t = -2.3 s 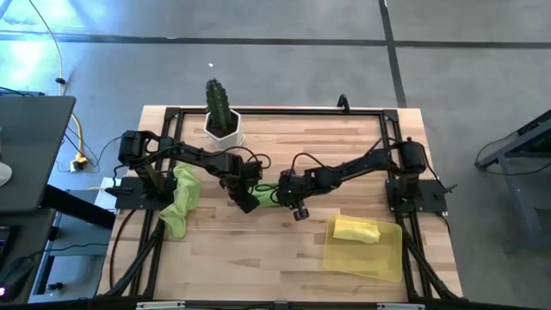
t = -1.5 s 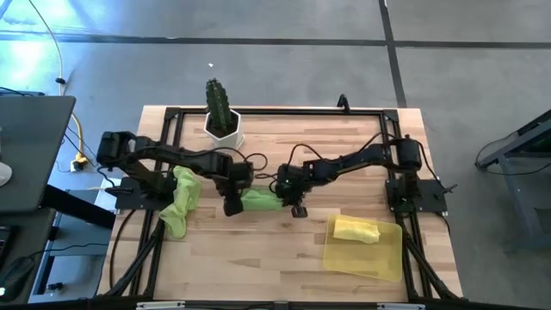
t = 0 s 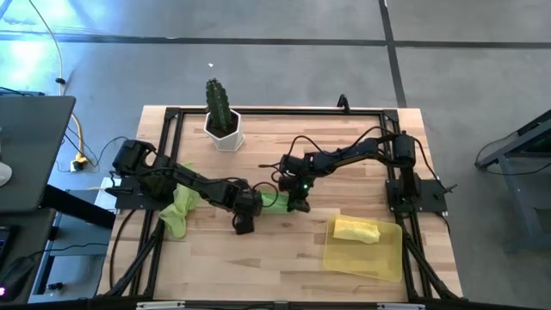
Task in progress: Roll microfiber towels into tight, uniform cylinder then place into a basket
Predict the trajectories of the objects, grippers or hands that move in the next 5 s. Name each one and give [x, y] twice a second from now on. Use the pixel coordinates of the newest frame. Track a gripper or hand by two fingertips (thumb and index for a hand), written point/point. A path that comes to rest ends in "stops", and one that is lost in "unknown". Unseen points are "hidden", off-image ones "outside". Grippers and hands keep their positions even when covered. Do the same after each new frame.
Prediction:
green microfiber towel: [267, 202] [269, 202] [270, 204] [271, 205] [272, 200] [273, 198] [273, 197] [273, 199] [274, 197] [275, 193] [276, 188]
robot's left gripper: [247, 210]/[249, 219] [249, 212]/[249, 213] [248, 218]/[248, 219] [251, 214]/[251, 215] [256, 209]/[256, 209] [257, 207]/[257, 207] [258, 208]/[258, 208] [257, 211]/[259, 213] [261, 199]/[261, 203] [269, 195]/[269, 199] [265, 189]/[265, 193]
robot's right gripper: [289, 211]/[289, 209] [292, 201]/[290, 193] [293, 210]/[290, 204] [303, 193]/[300, 186] [298, 206]/[296, 199] [292, 205]/[289, 194] [294, 203]/[291, 194] [294, 196]/[294, 196] stops

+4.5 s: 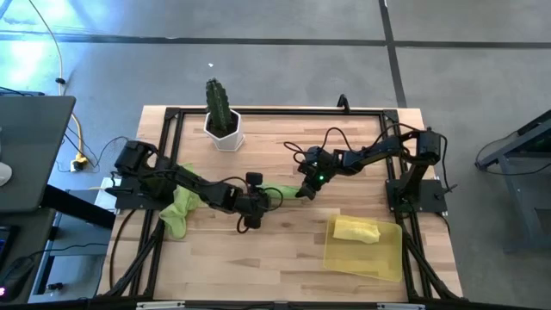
green microfiber towel: [275, 193] [276, 188] [277, 189] [277, 190] [277, 190] [279, 188] [279, 188] [279, 188] [280, 185] [282, 184] [298, 186]
robot's left gripper: [269, 195]/[269, 199] [265, 189]/[265, 193] [265, 197]/[265, 201] [265, 185]/[265, 195] [264, 183]/[265, 193] [263, 188]/[264, 194] [262, 186]/[264, 191] [263, 188]/[264, 192] [263, 195]/[264, 200] [263, 193]/[265, 198] [255, 177]/[257, 183]
robot's right gripper: [298, 197]/[298, 197] [298, 196]/[298, 195] [300, 197]/[300, 196] [300, 197]/[300, 197] [300, 197]/[300, 196] [298, 192]/[295, 186] [289, 203]/[287, 194] [283, 197]/[281, 186] [284, 189]/[282, 179] [285, 185]/[285, 184] [296, 182]/[296, 182]

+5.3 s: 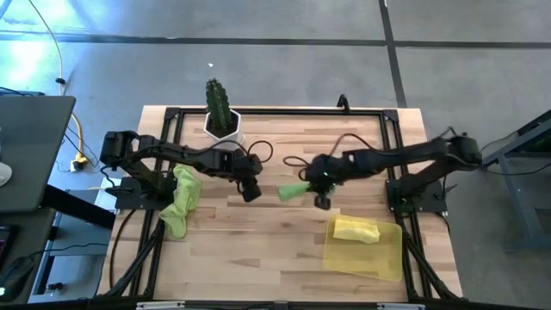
green microfiber towel: [307, 187] [325, 222] [350, 249] [354, 253] [359, 256] stops
lime microfiber towel: [180, 201] [180, 201] [180, 201] [180, 201] [180, 201] [180, 201] [180, 201] [181, 201] [213, 201] [251, 201] [266, 201]
robot's left gripper: [255, 175]/[257, 180] [255, 179]/[258, 185] [255, 189]/[258, 194] [255, 196]/[258, 202] [255, 196]/[258, 202] [253, 199]/[255, 205] [191, 193]/[195, 199] [178, 197]/[183, 201] [206, 199]/[211, 202] [277, 201]/[279, 206] [267, 203]/[268, 208]
robot's right gripper: [306, 189]/[306, 189] [327, 222]/[327, 222] [345, 250]/[345, 250] [357, 257]/[357, 257] [361, 267]/[362, 256] [350, 246]/[353, 234] [329, 215]/[333, 204] [325, 199]/[329, 188] [323, 192]/[328, 181] [321, 185]/[326, 174] [297, 181]/[305, 173]

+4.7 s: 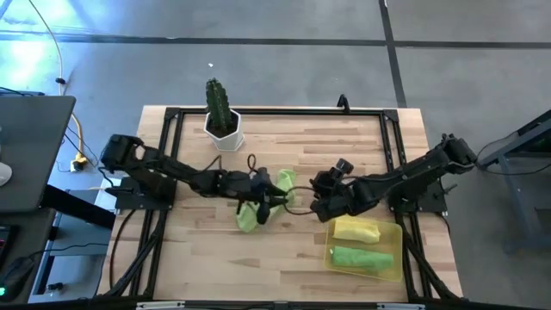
lime microfiber towel: [266, 201] [266, 201] [267, 197] [269, 193] [270, 189] [270, 188] [270, 187] [273, 186] [280, 184] [293, 188] [305, 207]
robot's left gripper: [288, 196]/[289, 202] [249, 211]/[251, 216] [242, 213]/[245, 218] [244, 202]/[246, 208] [244, 202]/[246, 208] [245, 201]/[246, 207] [245, 200]/[247, 206] [245, 200]/[247, 206] [261, 201]/[263, 207] [285, 210]/[284, 217] [308, 199]/[307, 207]
robot's right gripper: [314, 182]/[320, 172] [290, 188]/[297, 180] [282, 191]/[287, 183] [283, 177]/[288, 169] [276, 206]/[278, 199] [276, 201]/[277, 192] [275, 199]/[276, 193] [281, 197]/[281, 197] [295, 193]/[295, 193] [313, 195]/[313, 195] [322, 188]/[322, 188]

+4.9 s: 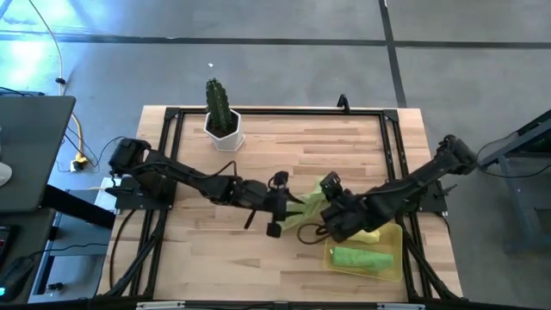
lime microfiber towel: [306, 206] [304, 210] [303, 210] [303, 210] [303, 212] [302, 210] [298, 205] [292, 203] [285, 203] [277, 172] [268, 133]
robot's left gripper: [305, 204]/[304, 212] [310, 194]/[308, 201] [303, 199]/[301, 207] [304, 191]/[304, 199] [304, 202]/[302, 210] [294, 215]/[292, 222] [292, 217]/[292, 224] [292, 221]/[292, 222] [273, 209]/[273, 209] [245, 168]/[245, 168] [234, 114]/[234, 114]
robot's right gripper: [323, 189]/[323, 189] [311, 188]/[311, 188] [310, 180]/[310, 180] [312, 189]/[312, 189] [309, 188]/[309, 188] [308, 180]/[308, 180] [307, 180]/[307, 180] [308, 179]/[308, 179] [314, 178]/[314, 178] [307, 166]/[307, 166] [307, 111]/[307, 111]

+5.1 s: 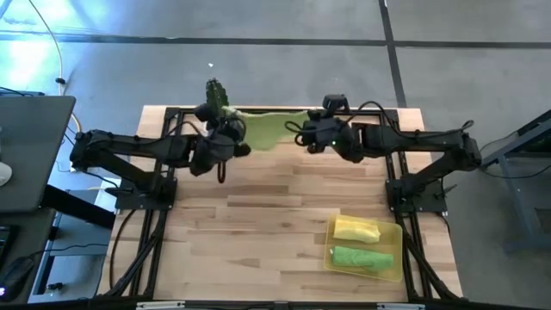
lime microfiber towel: [267, 128] [274, 171] [281, 189] [281, 184] [282, 181] [282, 178] stops
human hand: outside outside outside outside outside [516, 25]/[511, 22] [514, 33]/[509, 31] [519, 44]/[513, 42] [534, 55]/[527, 53] [531, 53]/[525, 50] [529, 57]/[523, 54]
robot's left gripper: [237, 112]/[237, 112] [256, 199]/[256, 199] [254, 215]/[254, 215] [255, 189]/[255, 189] [255, 171]/[255, 171] [258, 163]/[258, 163] [260, 158]/[260, 158] [259, 155]/[259, 155] [259, 155]/[259, 155] [259, 155]/[259, 155] [258, 151]/[258, 151]
robot's right gripper: [309, 111]/[309, 111] [312, 191]/[312, 191] [314, 208]/[314, 208] [311, 184]/[311, 184] [311, 170]/[311, 170] [312, 163]/[312, 163] [312, 164]/[313, 158] [311, 165]/[312, 159] [310, 165]/[311, 159] [312, 166]/[312, 165] [312, 164]/[312, 164]

